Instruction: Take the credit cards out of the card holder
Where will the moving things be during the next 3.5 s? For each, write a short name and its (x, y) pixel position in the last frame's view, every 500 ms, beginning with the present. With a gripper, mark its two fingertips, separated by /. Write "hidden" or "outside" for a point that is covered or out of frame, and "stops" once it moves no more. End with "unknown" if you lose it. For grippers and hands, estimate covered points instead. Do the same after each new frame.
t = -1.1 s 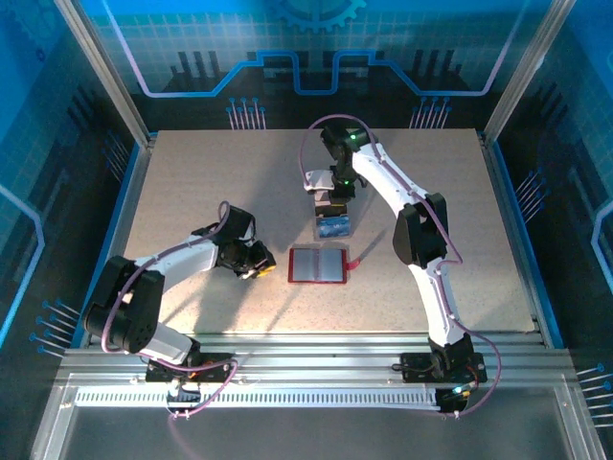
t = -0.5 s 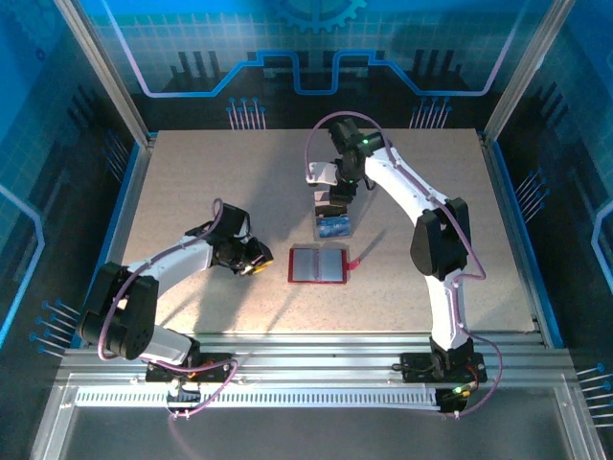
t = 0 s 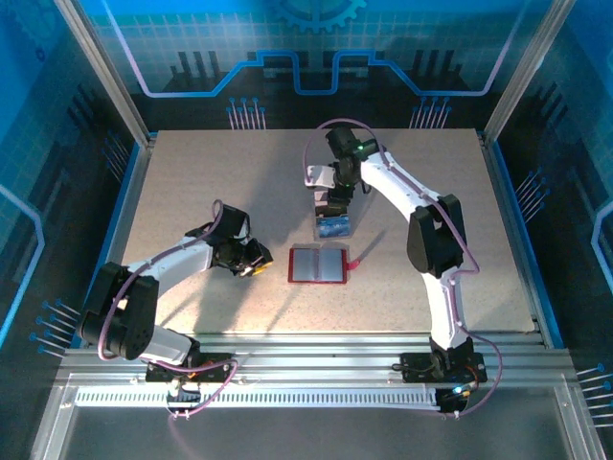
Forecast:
robot's left gripper: (265, 267)/(270, 263) (264, 268)/(270, 264) (253, 267)/(269, 256) (222, 240)/(249, 225) (185, 229)/(218, 219) (195, 219)/(227, 215) (202, 213)/(234, 213) (202, 213)/(234, 213)
robot's right gripper: (332, 202)/(333, 183) (331, 198)/(332, 179) (333, 193)/(337, 172) (365, 200)/(386, 173) (399, 216)/(430, 210) (392, 223)/(423, 218) (394, 216)/(425, 211) (394, 216)/(425, 211)

